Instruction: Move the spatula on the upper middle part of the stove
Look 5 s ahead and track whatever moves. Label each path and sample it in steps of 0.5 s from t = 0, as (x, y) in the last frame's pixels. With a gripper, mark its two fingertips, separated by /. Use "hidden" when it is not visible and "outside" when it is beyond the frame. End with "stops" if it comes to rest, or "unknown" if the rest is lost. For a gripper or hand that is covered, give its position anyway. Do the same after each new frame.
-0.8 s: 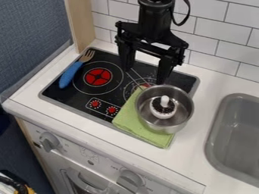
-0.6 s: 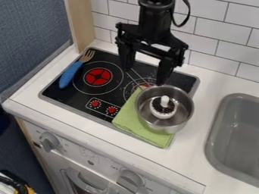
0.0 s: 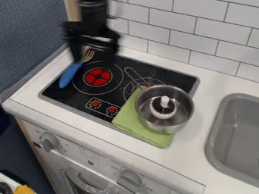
blue-handled fork spatula: (75, 70) (75, 70) (75, 70) (75, 70) (74, 70) (88, 64) (114, 60) (126, 63) (129, 69) stops
black robot gripper: (77, 62)/(108, 65) (49, 65)/(73, 72) (50, 69)/(74, 76) (60, 73)/(78, 78) (63, 74)/(77, 78) (79, 67)/(92, 71) (106, 63)/(119, 66) (118, 66)/(131, 70) (118, 70)/(136, 75) (120, 65)/(141, 71) (122, 60)/(146, 67)

